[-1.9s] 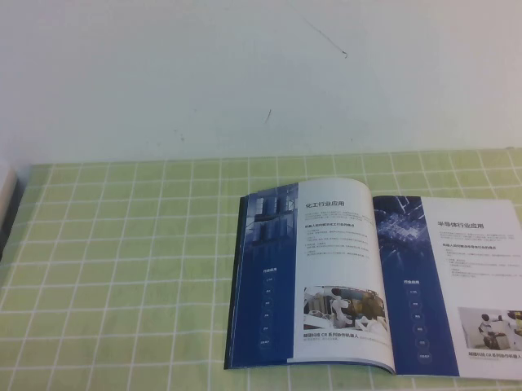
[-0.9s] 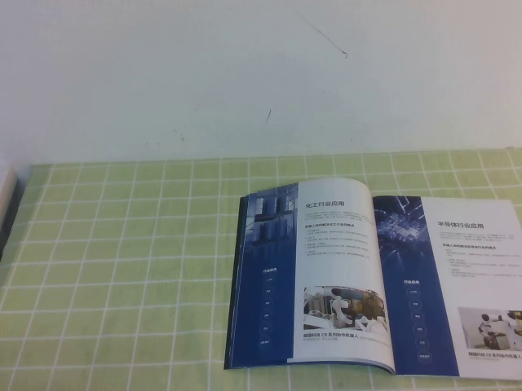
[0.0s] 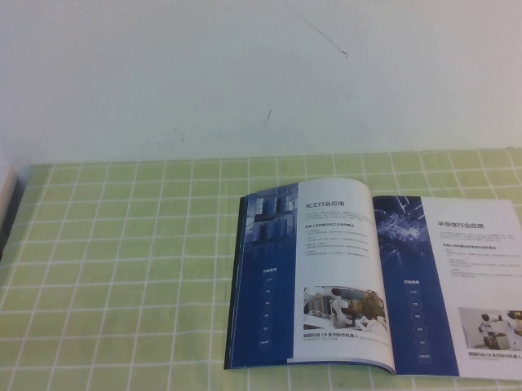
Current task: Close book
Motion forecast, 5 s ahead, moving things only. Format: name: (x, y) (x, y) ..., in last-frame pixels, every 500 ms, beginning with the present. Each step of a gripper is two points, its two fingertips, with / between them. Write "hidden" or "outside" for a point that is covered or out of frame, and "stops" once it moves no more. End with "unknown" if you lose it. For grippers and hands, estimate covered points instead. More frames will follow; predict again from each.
left gripper: outside outside outside (86, 300)/(89, 314) (196, 255)/(196, 267) (253, 261)/(251, 272) (256, 259)/(254, 269) (253, 256)/(250, 266) (253, 251)/(250, 262) (273, 270)/(269, 281) (301, 271)/(297, 282)

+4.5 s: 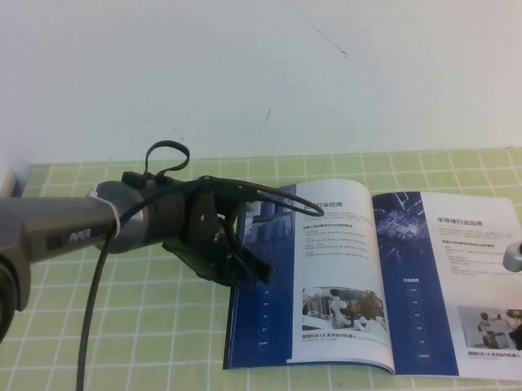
blue and white book: (383, 281) (383, 280) (383, 279) (383, 278) (384, 275) (386, 274) (386, 277) (384, 280) (415, 277) (451, 275) (468, 283)
left gripper: (273, 270)/(269, 281) (301, 271)/(297, 282) (329, 272)/(325, 283) (357, 273)/(353, 284) (323, 253)/(316, 264) (288, 237)/(279, 249) (270, 239)/(261, 253) (279, 258)/(273, 272) (329, 247)/(325, 260) (379, 224)/(376, 238) (349, 189)/(343, 203)
right gripper: (511, 336)/(519, 349) (511, 335)/(519, 348) (511, 335)/(519, 348) (511, 335)/(519, 348) (509, 332)/(517, 345) (508, 331)/(516, 344) outside (488, 339)/(498, 349) (487, 339)/(498, 349) (487, 340)/(498, 349) outside

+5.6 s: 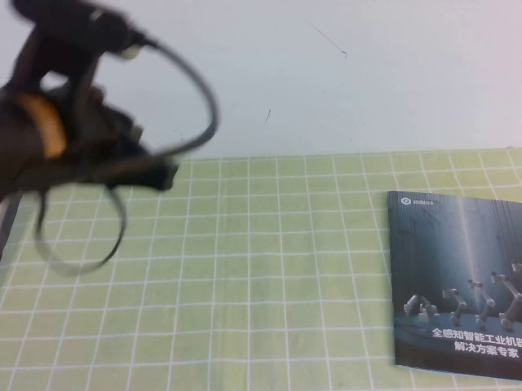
left gripper: (176, 168)/(170, 187) (100, 279)/(113, 361) (99, 306)/(113, 385) (99, 305)/(113, 385) outside outside outside outside outside outside outside

